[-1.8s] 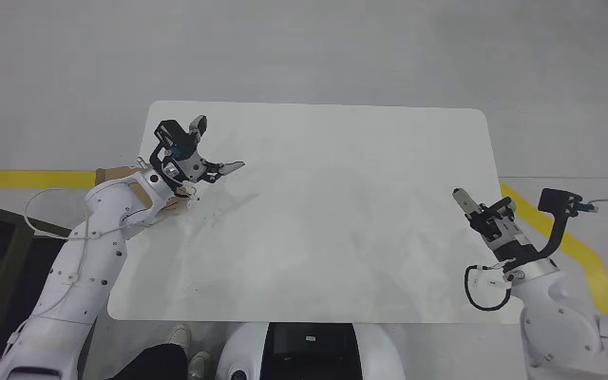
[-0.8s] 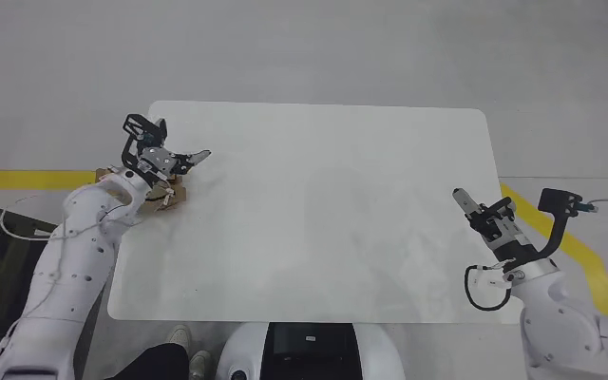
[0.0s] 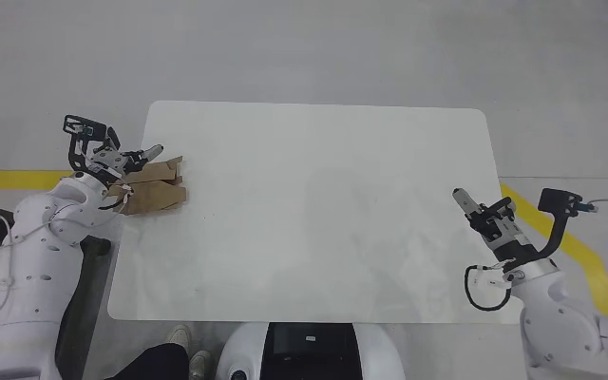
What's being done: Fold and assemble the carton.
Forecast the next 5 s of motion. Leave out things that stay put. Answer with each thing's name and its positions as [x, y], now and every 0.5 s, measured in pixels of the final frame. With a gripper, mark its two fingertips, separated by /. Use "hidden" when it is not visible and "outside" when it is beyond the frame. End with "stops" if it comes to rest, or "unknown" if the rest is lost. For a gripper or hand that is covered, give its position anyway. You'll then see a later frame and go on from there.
brown cardboard carton: [145, 185] [145, 185] [145, 185] [145, 185] [145, 185] [145, 185] [143, 181] [144, 153] [176, 127] [231, 128] [269, 135]
robot's left gripper: [112, 133]/[163, 148] [90, 130]/[137, 131] [44, 149]/[49, 125] [49, 186]/[43, 158] [87, 209]/[79, 180] [110, 201]/[104, 173] [115, 182]/[112, 173] [104, 142]/[104, 142] [141, 105]/[140, 105] [204, 102]/[204, 102] [248, 107]/[248, 107]

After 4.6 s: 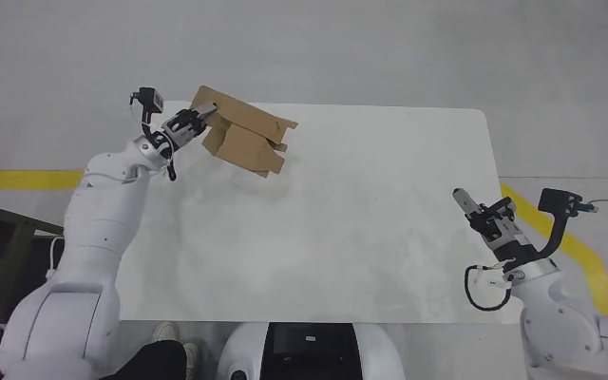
brown cardboard carton: [242, 131] [275, 136] [276, 136] [282, 140] [308, 161] [321, 173] [322, 176] [327, 191] [329, 218] [330, 231] [331, 244]
robot's left gripper: [216, 104]/[216, 104] [250, 106]/[250, 106] [250, 106]/[250, 106] [257, 108]/[256, 108] [289, 124]/[289, 124] [305, 135]/[305, 135] [306, 135]/[306, 135] [315, 150]/[315, 150] [325, 173]/[325, 173] [327, 181]/[327, 181] [333, 193]/[333, 192]
robot's right gripper: [453, 192]/[491, 198] [453, 192]/[491, 198] [453, 192]/[491, 198] [455, 192]/[489, 202] [441, 208]/[454, 218] [407, 228]/[408, 239] [403, 227]/[402, 242] [388, 231]/[390, 244] [391, 202]/[373, 220] [386, 203]/[371, 220] [374, 218]/[357, 232]

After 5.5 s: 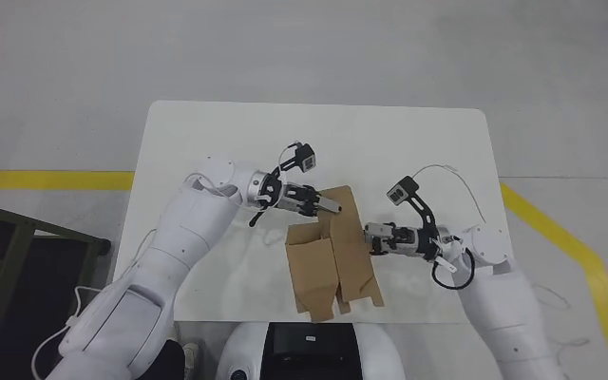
brown cardboard carton: [333, 256] [335, 257] [333, 246] [352, 209] [385, 181] [384, 182] [378, 183] [378, 182] [377, 182] [370, 184] [356, 191]
robot's left gripper: [342, 209]/[342, 209] [345, 210]/[345, 210] [340, 202]/[340, 192] [320, 175]/[319, 149] [325, 177]/[324, 151] [327, 177]/[327, 150] [337, 175]/[342, 151] [341, 167]/[345, 154] [344, 170]/[347, 161] [348, 168]/[348, 168] [325, 169]/[325, 169]
robot's right gripper: [369, 228]/[349, 243] [345, 241]/[341, 245] [342, 239]/[342, 239] [362, 194]/[361, 194] [402, 177]/[402, 178] [403, 178]/[403, 178] [384, 182]/[384, 183] [386, 181]/[386, 181] [390, 181]/[390, 181] [388, 181]/[388, 181] [419, 178]/[397, 194]

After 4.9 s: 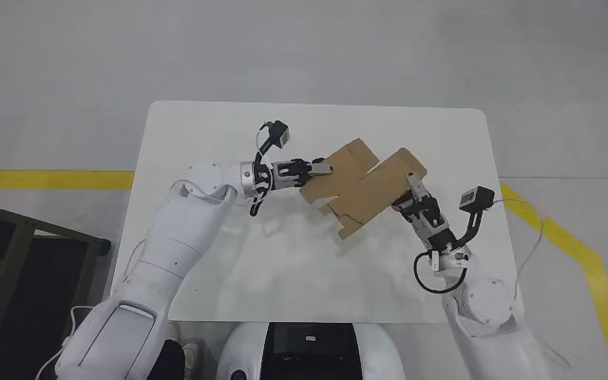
brown cardboard carton: [361, 187] [334, 208] [333, 224] [333, 240] [335, 253] [335, 259] [335, 259] [335, 259] [337, 254] [341, 245] [347, 235]
robot's left gripper: [333, 169]/[333, 169] [308, 186]/[308, 186] [308, 207]/[308, 207] [310, 211]/[310, 211] [315, 226]/[315, 226] [315, 228]/[316, 228] [317, 229]/[317, 229] [317, 228]/[317, 228] [317, 228]/[317, 228] [308, 218]/[309, 209] [306, 217]/[303, 202]
robot's right gripper: [412, 175]/[396, 189] [410, 206]/[385, 222] [401, 221]/[382, 234] [397, 225]/[380, 236] [396, 241]/[373, 246] [386, 255]/[365, 259] [371, 261]/[357, 264] [363, 265]/[355, 267] [359, 266]/[358, 266] [365, 252]/[365, 252] [368, 246]/[368, 246]

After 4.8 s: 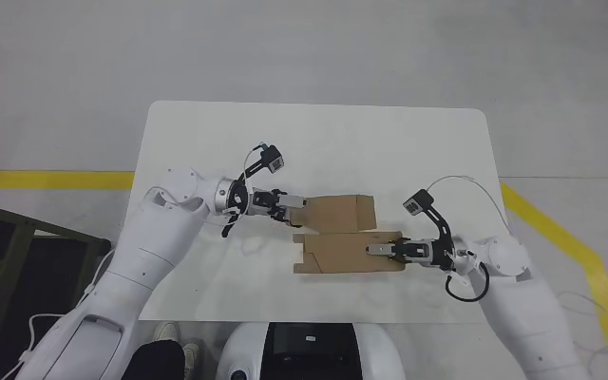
robot's left gripper: [306, 216]/[304, 202] [307, 215]/[304, 203] [310, 208]/[308, 195] [314, 211]/[313, 198] [319, 221]/[321, 212] [315, 224]/[320, 218] [313, 225]/[318, 220] [314, 223]/[317, 220] [316, 220]/[316, 219] [314, 214]/[314, 214] [317, 225]/[317, 225]
robot's right gripper: [366, 249]/[366, 249] [371, 243]/[370, 243] [368, 246]/[368, 246] [366, 246]/[366, 247] [366, 248]/[366, 248] [367, 247]/[367, 247] [366, 248]/[366, 248] [366, 250]/[366, 250] [365, 251]/[365, 251] [389, 233]/[384, 236] [396, 225]/[371, 223]

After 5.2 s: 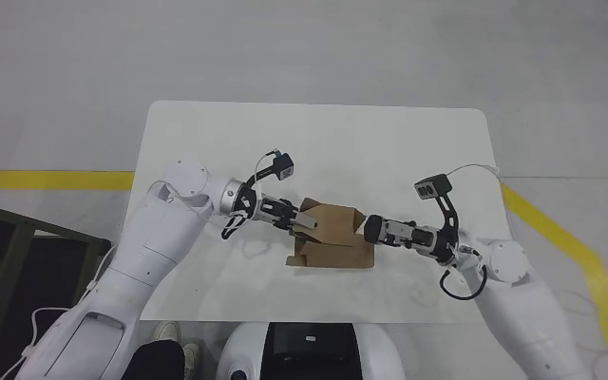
brown cardboard carton: [333, 236] [335, 238] [338, 239] [341, 241] [345, 242] [346, 242] [345, 243] stops
robot's left gripper: [318, 226]/[318, 226] [320, 229]/[320, 228] [321, 232]/[321, 232] [320, 233]/[320, 233] [321, 233]/[321, 233] [321, 233]/[321, 233] [314, 234]/[315, 223] [320, 228]/[312, 215] [331, 232]/[325, 223] [327, 218]/[320, 209] [316, 221]/[314, 213]
robot's right gripper: [390, 227]/[362, 226] [383, 230]/[352, 231] [389, 227]/[346, 233] [369, 226]/[348, 228] [348, 236]/[342, 236] [343, 236]/[343, 236] [340, 236]/[340, 236] [338, 238]/[338, 238] [335, 237]/[335, 237] [339, 233]/[339, 233] [344, 234]/[344, 234]

